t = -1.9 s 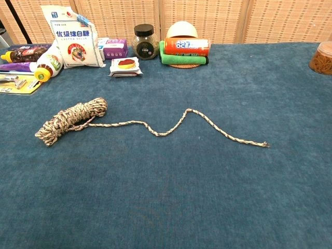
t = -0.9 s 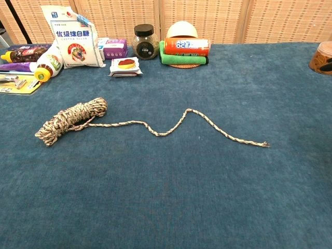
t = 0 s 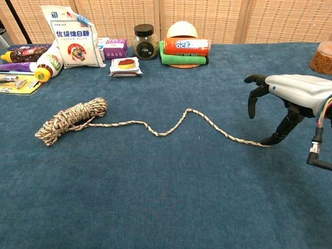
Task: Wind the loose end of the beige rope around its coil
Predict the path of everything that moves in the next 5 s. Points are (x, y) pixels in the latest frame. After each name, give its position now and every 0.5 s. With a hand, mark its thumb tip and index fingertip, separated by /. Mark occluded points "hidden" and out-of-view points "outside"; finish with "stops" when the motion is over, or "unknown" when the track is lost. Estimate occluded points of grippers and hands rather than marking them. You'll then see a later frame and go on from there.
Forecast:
left robot hand: outside outside outside outside outside outside outside outside (34, 116)/(43, 59) (60, 129)/(68, 76) (66, 137)/(73, 85)
right robot hand: (262, 142)/(252, 117) (240, 139)/(235, 123) (237, 139)/(233, 127) (241, 143)/(238, 133) (242, 144)/(240, 137) (242, 143)/(241, 139) (243, 143)/(243, 139) (244, 133)/(245, 130) (252, 117)/(253, 113) (255, 112)/(256, 108) (258, 111)/(259, 107)

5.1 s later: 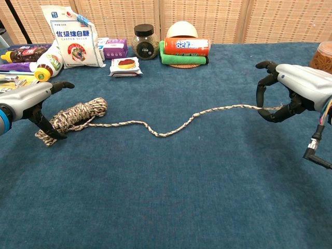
beige coiled rope: (90, 119) (90, 116) (89, 117) (91, 116) (103, 92) (130, 76) (151, 89) (160, 101) (161, 104) (157, 110) (163, 109)
left robot hand: (66, 137)/(73, 86) (60, 132)/(69, 97) (58, 129)/(66, 108) (65, 125)/(70, 107) (80, 98)/(84, 79) (111, 82)/(118, 63) (138, 96)/(148, 78) (146, 108)/(156, 92) (145, 112)/(156, 95) (140, 117)/(152, 100) (145, 116)/(158, 97)
right robot hand: (259, 110)/(260, 107) (259, 110)/(260, 106) (259, 110)/(260, 106) (260, 110)/(261, 106) (251, 95)/(252, 91) (226, 43)/(227, 38) outside outside outside outside outside

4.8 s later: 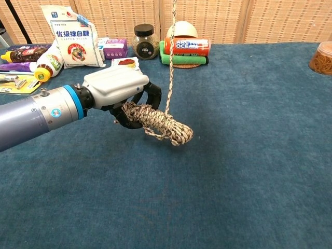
beige coiled rope: (158, 120) (171, 92) (184, 49) (193, 20) (193, 22) (191, 41) (197, 39) (199, 52) (192, 63) (179, 56) (178, 37)
left robot hand: (141, 125)/(154, 109) (150, 102)/(163, 79) (164, 63)/(173, 36) (175, 30)/(180, 7) (177, 29)/(183, 8) (180, 51)/(188, 25) (182, 59)/(191, 33) (182, 66)/(191, 41) (177, 75)/(186, 49) (167, 70)/(179, 43) (165, 54)/(176, 24)
right robot hand: outside outside (234, 15)/(236, 10) (231, 37)/(233, 32) (228, 57)/(229, 53) (213, 45)/(214, 40) outside outside outside (233, 3)/(233, 0) (241, 44)/(242, 41)

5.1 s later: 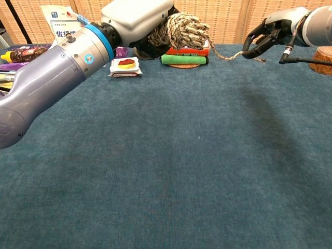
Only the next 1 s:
beige coiled rope: (178, 33) (183, 24) (182, 22)
left robot hand: (165, 50)/(176, 20) (165, 42)/(175, 11) (162, 40)/(173, 9)
right robot hand: (243, 54)/(245, 51) (241, 90)/(243, 86) (240, 107)/(241, 103)

